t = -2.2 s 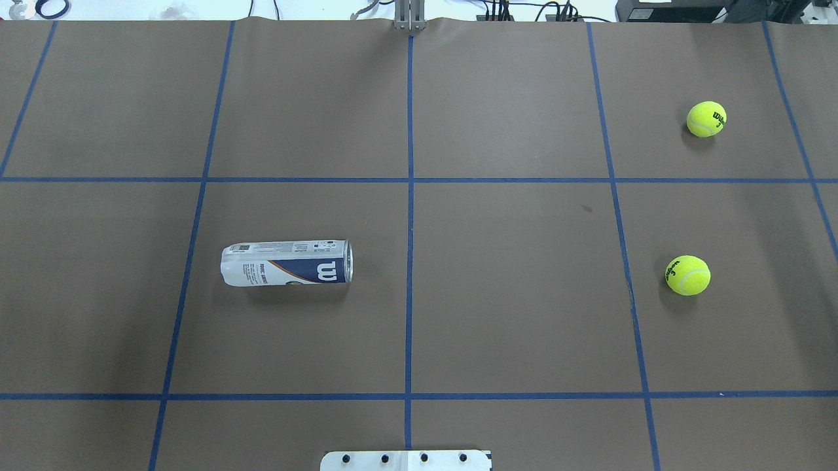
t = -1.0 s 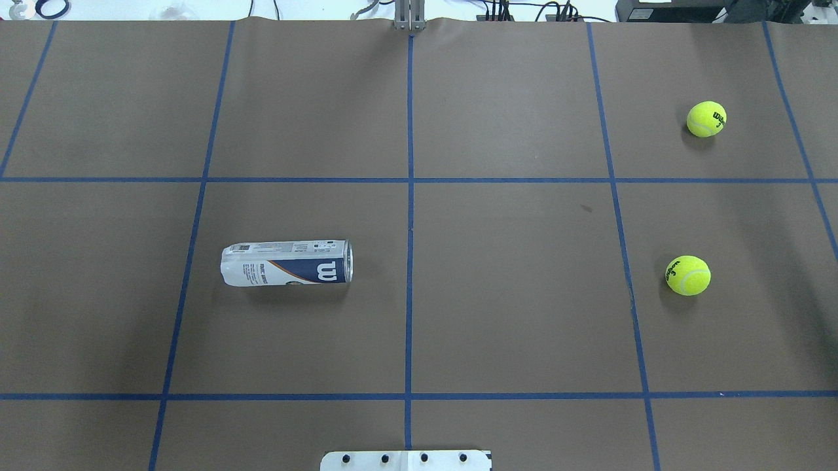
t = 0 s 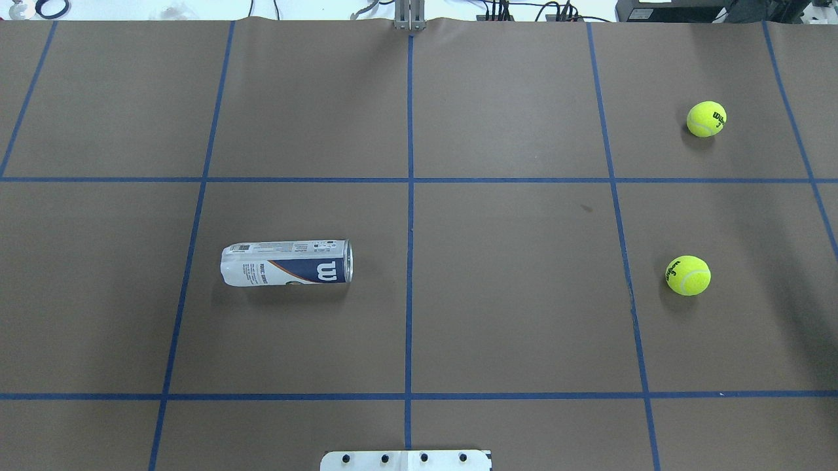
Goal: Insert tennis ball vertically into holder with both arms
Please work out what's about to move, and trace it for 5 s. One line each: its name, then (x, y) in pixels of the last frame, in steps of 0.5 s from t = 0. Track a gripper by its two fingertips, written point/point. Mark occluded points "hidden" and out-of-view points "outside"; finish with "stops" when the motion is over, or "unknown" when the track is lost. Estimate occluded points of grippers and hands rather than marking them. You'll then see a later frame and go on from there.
robot's left gripper: outside outside (5, 12)/(34, 64) (158, 70)/(171, 123) (240, 148)/(242, 199) (279, 181)/(282, 232) (323, 210)/(325, 261) (337, 229)/(336, 280) (341, 233)/(338, 282) stops

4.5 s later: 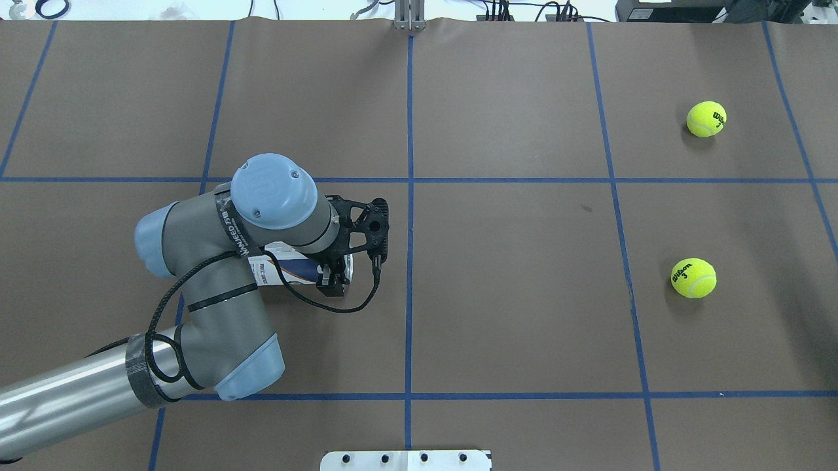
Wilson tennis ball can: (287, 263) (288, 262) (288, 261) (288, 259) (289, 258) (290, 256) (304, 253) (339, 248) (384, 232) (422, 210) (431, 189)
robot's left gripper: (345, 232)/(342, 280) (343, 232)/(343, 280) (342, 233)/(343, 280) (341, 234)/(342, 280) (343, 235)/(344, 278) (343, 237)/(344, 276) (357, 228)/(358, 268) (392, 206)/(399, 252) (437, 182)/(454, 231) (448, 151)/(470, 197) (444, 123)/(466, 166)

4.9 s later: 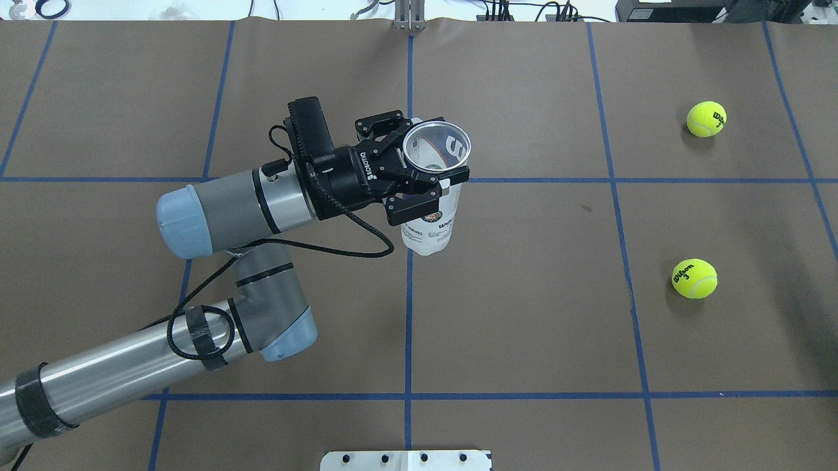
Wilson tennis ball can: (433, 187) (421, 198) (413, 213) (416, 237) (421, 248) stops
robot's left gripper: (445, 127)/(467, 170) (434, 139)/(451, 181) (422, 160)/(436, 201) (430, 196)/(443, 238) (436, 204)/(448, 247) (428, 199)/(443, 251) (425, 199)/(440, 252) (417, 206)/(432, 258) (418, 209)/(432, 261) stops

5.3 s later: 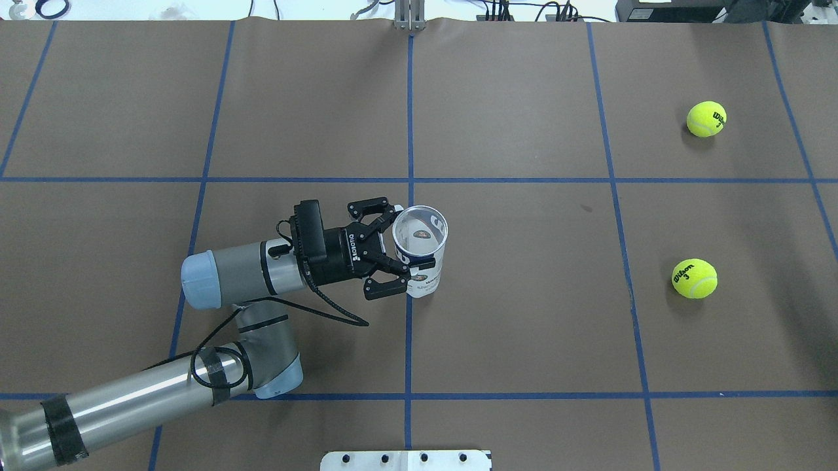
yellow tennis ball: (694, 279) (694, 279) (694, 279) (694, 279) (694, 279) (694, 279) (694, 279) (692, 279) (683, 263) (622, 203) (544, 170)
robot's right gripper: outside outside (735, 196)/(788, 200) (656, 240)/(708, 244) (672, 261)/(724, 259) (677, 267)/(726, 265) (672, 276)/(720, 273) (671, 281)/(714, 277) (667, 269)/(701, 266) (604, 201)/(640, 202) (521, 162)/(563, 172)

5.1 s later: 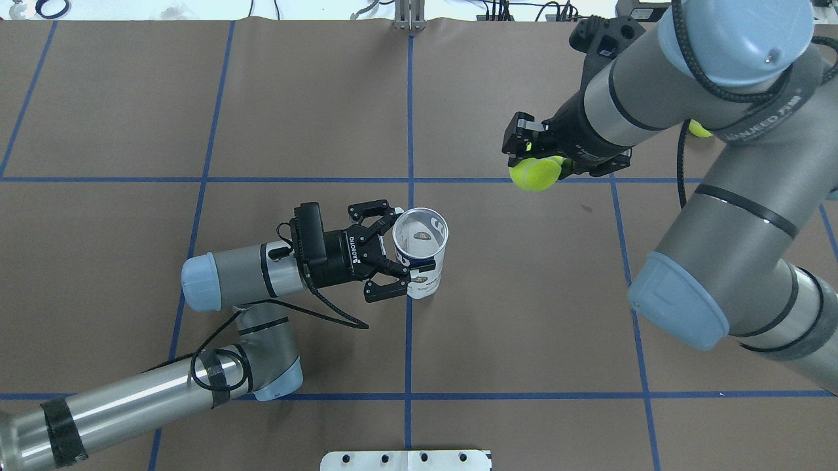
yellow tennis ball: (536, 167) (466, 183) (435, 202) (427, 221) (424, 240) (421, 259) stops
robot's right gripper: (513, 162)/(556, 173) (439, 173)/(485, 189) (411, 193)/(457, 209) (403, 206)/(448, 222) (395, 201)/(458, 222) (393, 199)/(459, 221) (463, 156)/(528, 171) (606, 86)/(666, 85) (694, 56)/(744, 50) (715, 68)/(762, 60) (695, 86)/(739, 81)

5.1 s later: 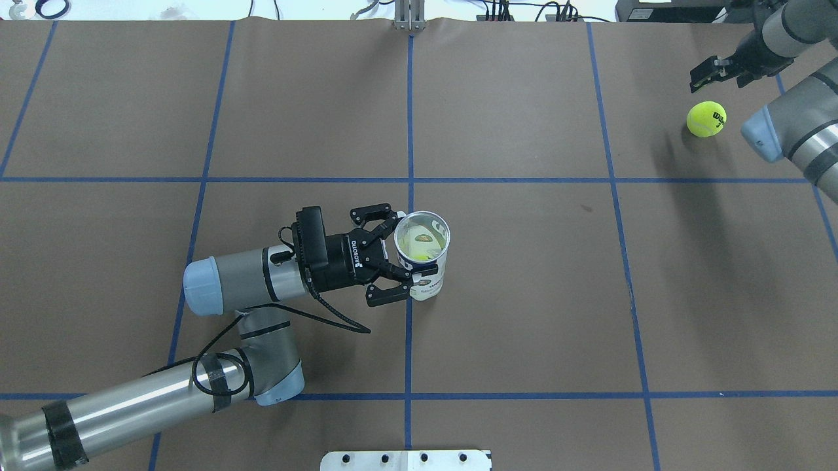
yellow tennis ball: (706, 119) (706, 119) (708, 119) (695, 105) (660, 95) (589, 123) (512, 170) (463, 218) (446, 235) (438, 231) (435, 228)
robot's right gripper: (694, 88)/(737, 83) (689, 109)/(731, 103) (691, 120)/(726, 114) (680, 104)/(711, 101) (647, 88)/(681, 89) (571, 104)/(610, 113) (486, 158)/(529, 172) (441, 206)/(486, 220) (424, 223)/(470, 237) (414, 219)/(461, 233) (413, 213)/(460, 227)

